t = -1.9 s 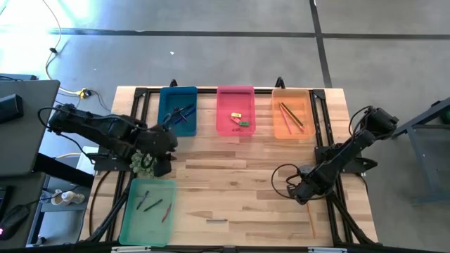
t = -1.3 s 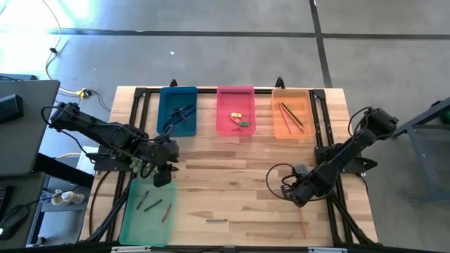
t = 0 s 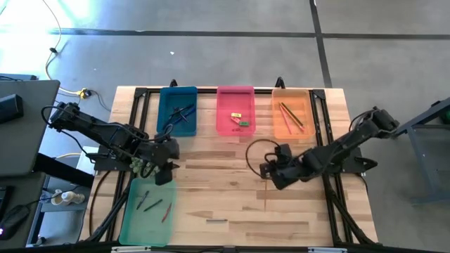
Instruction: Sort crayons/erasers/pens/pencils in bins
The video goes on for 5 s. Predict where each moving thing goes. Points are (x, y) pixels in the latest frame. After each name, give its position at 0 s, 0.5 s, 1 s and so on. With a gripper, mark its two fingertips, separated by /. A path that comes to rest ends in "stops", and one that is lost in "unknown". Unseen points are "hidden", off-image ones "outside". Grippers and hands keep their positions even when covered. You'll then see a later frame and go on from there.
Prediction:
orange pencil: (266, 194) (269, 153) (282, 119) (292, 102) (293, 105) (292, 108) (290, 113) (288, 115) (282, 118) stops
robot's left gripper: (179, 160)/(179, 167) (182, 148)/(183, 157) (186, 136)/(189, 144) (187, 133)/(190, 141) (187, 133)/(190, 141) (187, 133)/(190, 141) (187, 133)/(190, 141) (187, 134)/(190, 141) (187, 134)/(190, 141) (191, 138)/(194, 145) (196, 142)/(198, 151)
robot's right gripper: (266, 165)/(266, 165) (266, 128)/(266, 128) (271, 96)/(271, 96) (286, 78)/(286, 78) (286, 92)/(286, 92) (281, 97)/(281, 96) (281, 99)/(281, 99) (279, 100)/(280, 99) (281, 100)/(284, 98) (272, 95)/(276, 92) (264, 109)/(268, 106)

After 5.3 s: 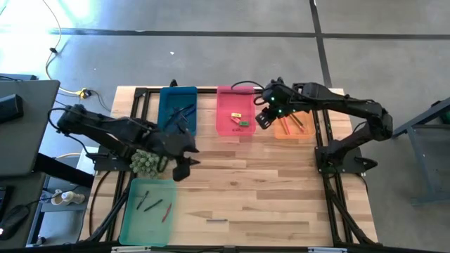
gray crayon: (217, 221) (217, 221) (217, 221) (217, 221) (217, 221) (217, 221) (217, 221) (216, 220) (215, 218) (213, 217) (207, 215)
robot's left gripper: (199, 152)/(200, 161) (201, 176)/(201, 186) (207, 195)/(208, 205) (211, 204)/(212, 214) (212, 212)/(212, 222) (212, 213)/(212, 222) (210, 210)/(210, 215) (211, 214)/(211, 214) (210, 216)/(210, 216) (208, 215)/(208, 215) (201, 216)/(201, 216)
robot's right gripper: (262, 115)/(266, 112) (262, 122)/(267, 119) (262, 123)/(267, 120) (263, 121)/(267, 118) (263, 121)/(267, 118) (263, 122)/(267, 119) (264, 122)/(268, 119) (264, 122)/(268, 119) (267, 124)/(271, 121) (269, 128)/(273, 125) (268, 132)/(272, 128)

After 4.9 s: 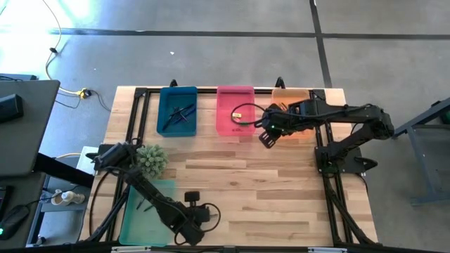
gray crayon: (208, 216) (200, 214) (186, 204) (162, 205) (156, 206) (159, 211) (159, 215) stops
robot's left gripper: (202, 215)/(202, 215) (198, 215)/(199, 215) (181, 206)/(181, 206) (152, 203)/(152, 203) (149, 208)/(149, 209) (151, 206)/(154, 212) (177, 186)/(177, 190) (196, 156)/(196, 157) (205, 142)/(205, 142) (188, 129)/(188, 129) (182, 135)/(182, 135)
robot's right gripper: (269, 131)/(273, 127) (268, 132)/(272, 128) (268, 132)/(272, 128) (268, 132)/(272, 128) (267, 132)/(271, 128) (267, 131)/(271, 127) (268, 129)/(271, 125) (271, 127)/(273, 122) (290, 111)/(293, 106) (297, 114)/(300, 109) (288, 117)/(291, 113)

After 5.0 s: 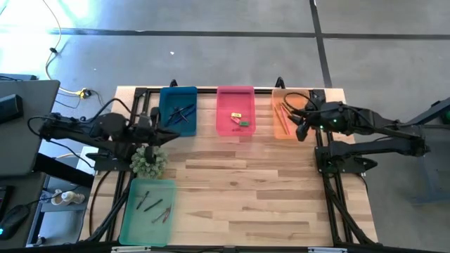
robot's left gripper: (182, 135)/(182, 135) (173, 140)/(173, 140) (174, 141)/(174, 141) (178, 142)/(178, 142) (178, 137)/(178, 137) stops
robot's right gripper: (288, 117)/(291, 113) (286, 109)/(289, 106) (287, 108)/(289, 106) (291, 109)/(291, 109) (292, 117)/(292, 117) (285, 127)/(285, 127) (283, 133)/(283, 133) stops

